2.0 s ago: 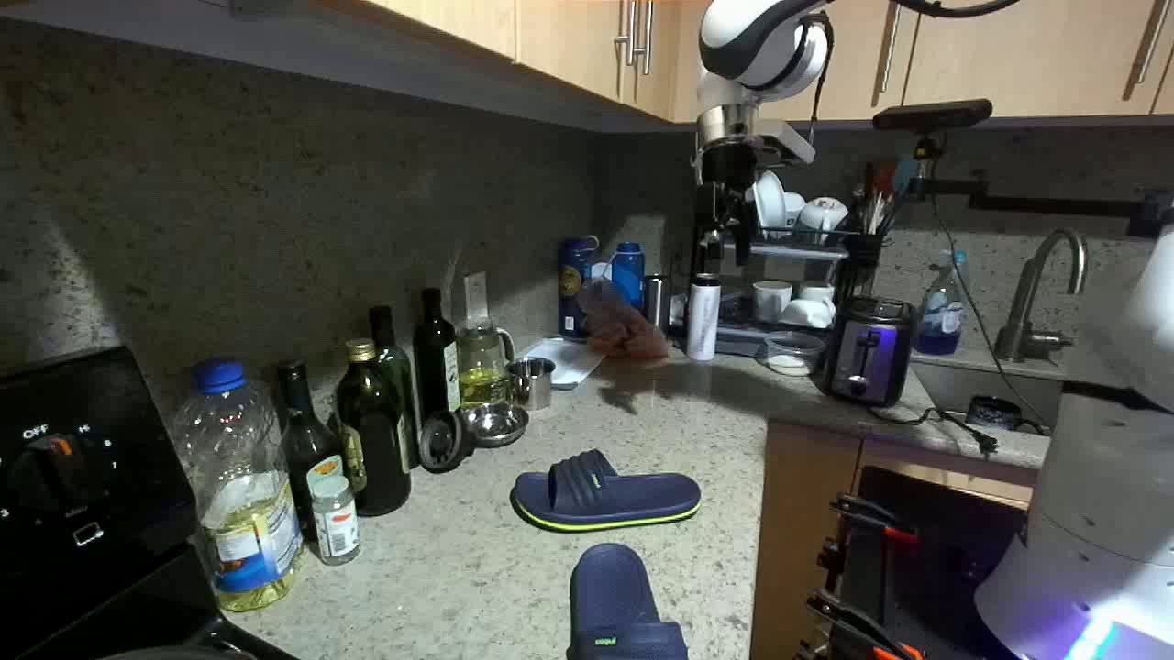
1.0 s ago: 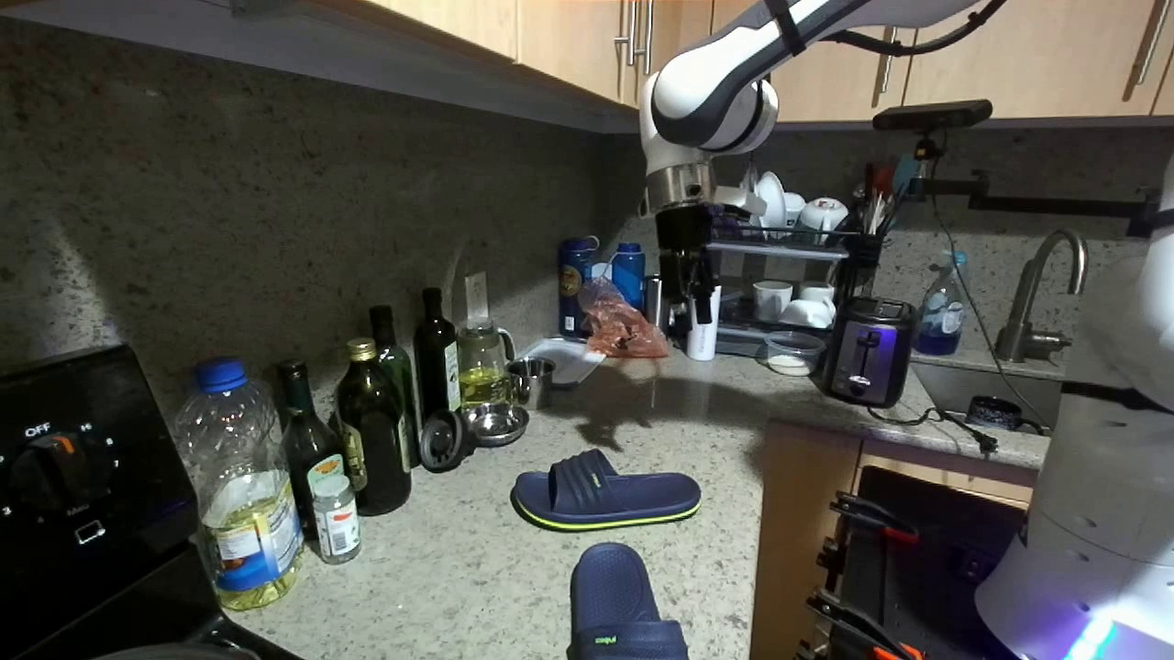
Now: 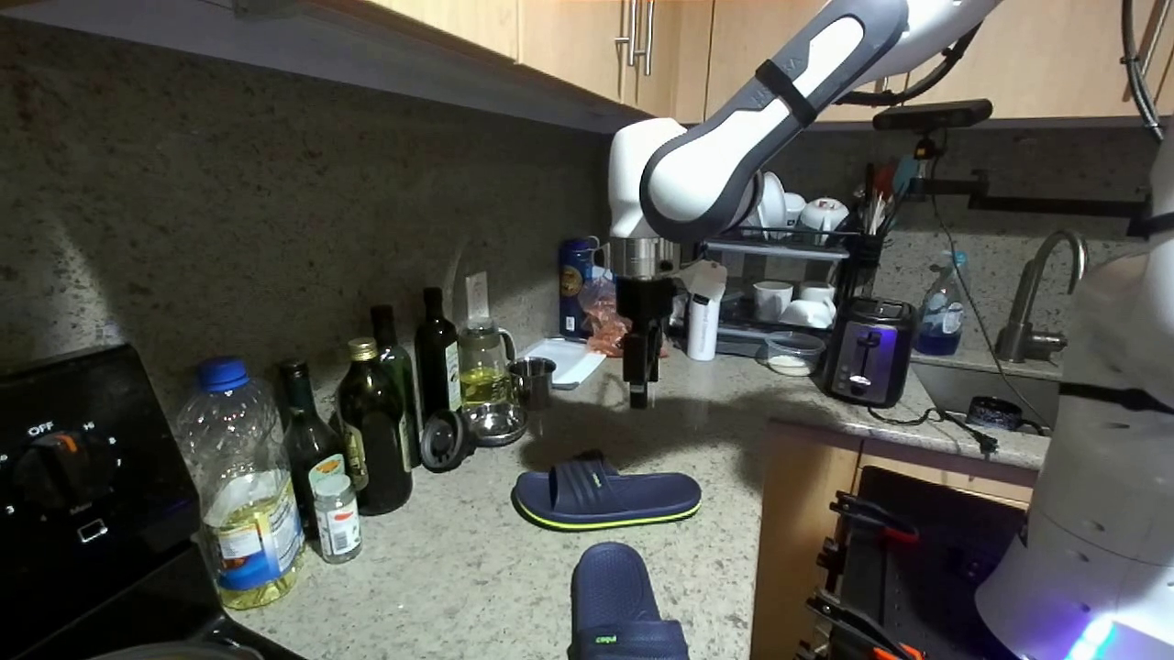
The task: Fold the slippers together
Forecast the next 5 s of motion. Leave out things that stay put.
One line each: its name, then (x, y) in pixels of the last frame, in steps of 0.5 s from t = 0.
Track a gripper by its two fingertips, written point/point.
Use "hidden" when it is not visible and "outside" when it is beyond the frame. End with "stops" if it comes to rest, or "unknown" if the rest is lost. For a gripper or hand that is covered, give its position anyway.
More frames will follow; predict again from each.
navy slipper with green logo: (624, 623) (624, 623) (624, 623) (624, 623) (624, 623) hidden hidden hidden (624, 623) (638, 610) (666, 579)
gripper: (649, 381)/(639, 406) (648, 381)/(639, 406) (627, 396)/(624, 434) (615, 456)/(624, 515) (594, 546)/(634, 635) (592, 633)/outside (598, 634)/outside (601, 633)/outside (610, 639)/outside (618, 574)/(622, 592) (638, 566)/(645, 583)

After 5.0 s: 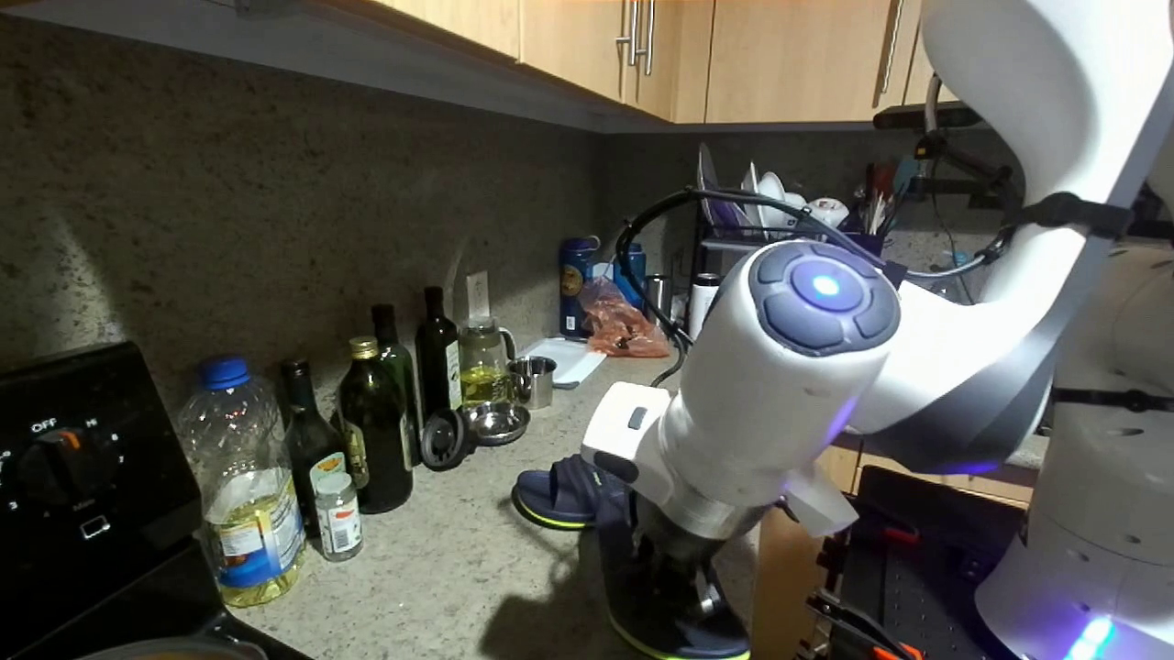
navy slipper with green logo: (666, 579) (682, 563) (699, 546) (708, 539) (710, 533) (710, 539) (732, 543) (733, 505) (733, 468) (743, 449) (757, 442)
gripper: (638, 566)/(645, 583) (665, 564)/(676, 578) (671, 537)/(685, 549) (687, 530)/(703, 538) (688, 526)/(705, 533) (690, 531)/(707, 537) (715, 533)/(734, 538) (709, 480)/(726, 486) (709, 445)/(725, 450) (736, 430)/(752, 433) (746, 422)/(762, 426)

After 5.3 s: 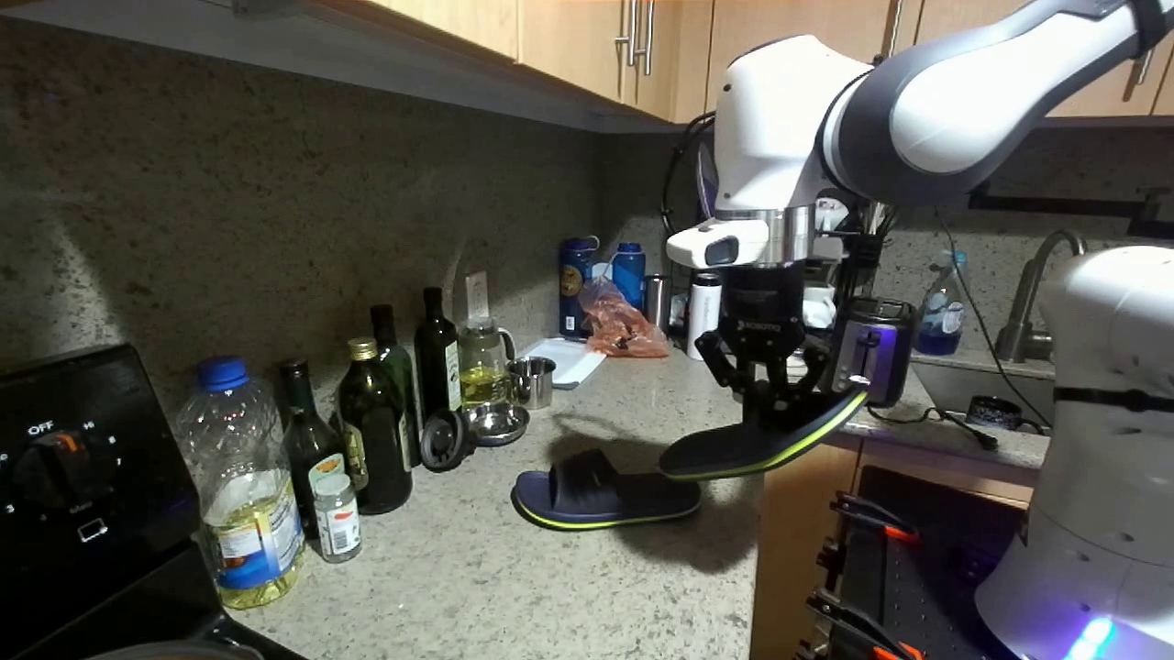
navy slipper with green logo: (765, 438) (764, 456) (748, 469) (733, 474) (726, 464) (725, 448) (718, 435) (705, 437) (693, 447) (688, 461) (686, 477)
gripper: (747, 423)/(763, 426) (747, 442)/(762, 444) (732, 455)/(746, 457) (726, 465)/(740, 466) (722, 451)/(736, 452) (716, 427)/(730, 428) (715, 423)/(729, 424) (697, 422)/(710, 424) (690, 434)/(703, 436) (683, 448)/(696, 450) (680, 463)/(693, 465)

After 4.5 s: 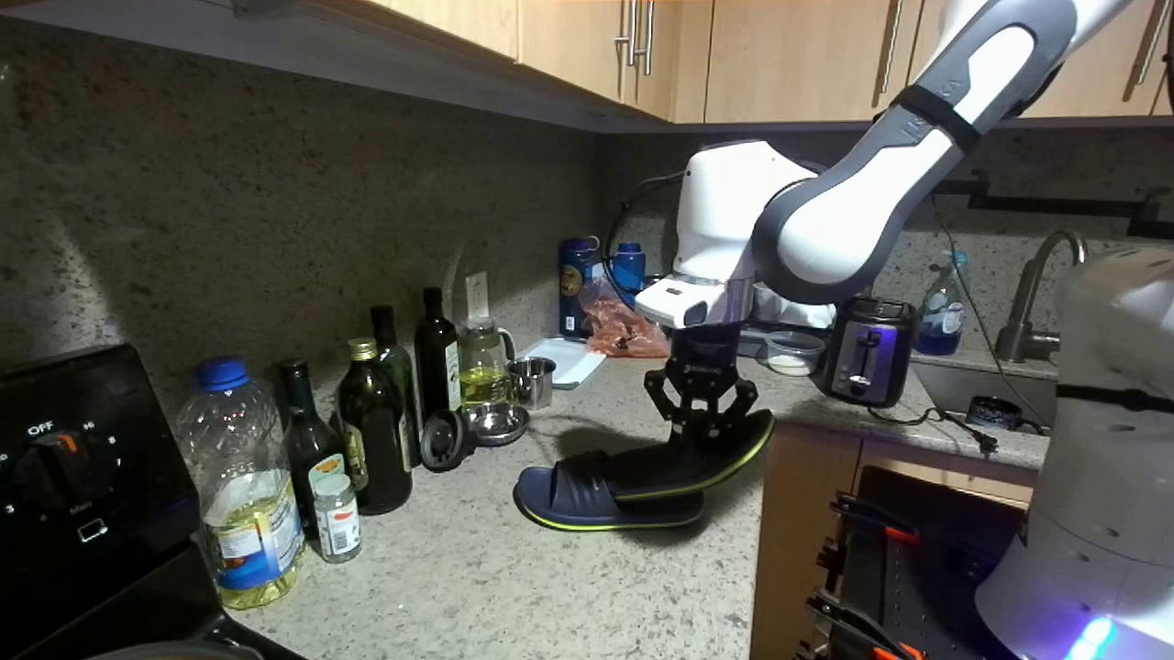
navy slipper with green logo: (688, 460) (686, 476) (681, 481) (681, 486) (689, 505) (685, 495) (679, 481) (672, 469) stops
gripper: (683, 447)/(696, 448) (680, 462)/(693, 464) (671, 470)/(684, 473) (667, 476)/(679, 480) (694, 509)/(706, 512) (694, 511)/(707, 513) (694, 477)/(706, 476) (688, 462)/(699, 459) (684, 457)/(694, 453) stops

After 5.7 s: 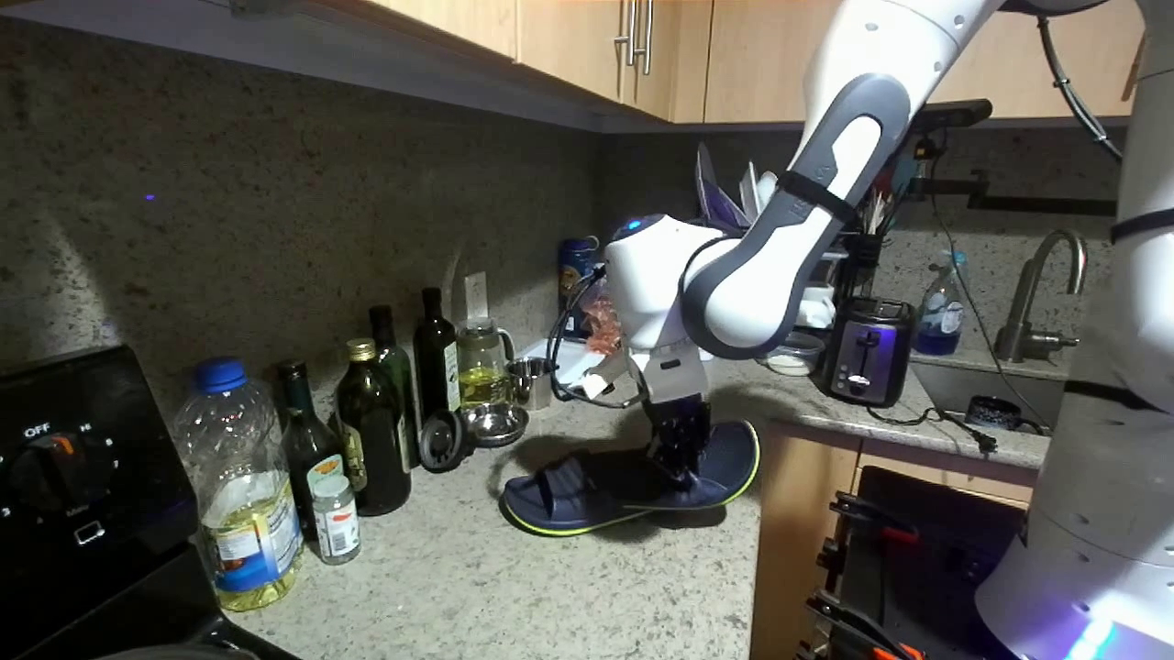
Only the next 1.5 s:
navy slipper with green logo: (671, 471) (663, 465) (654, 454) (646, 442)
gripper: (684, 487)/(690, 479) (685, 485)/(694, 471) (657, 464)/(689, 434) (634, 420)/(678, 395)

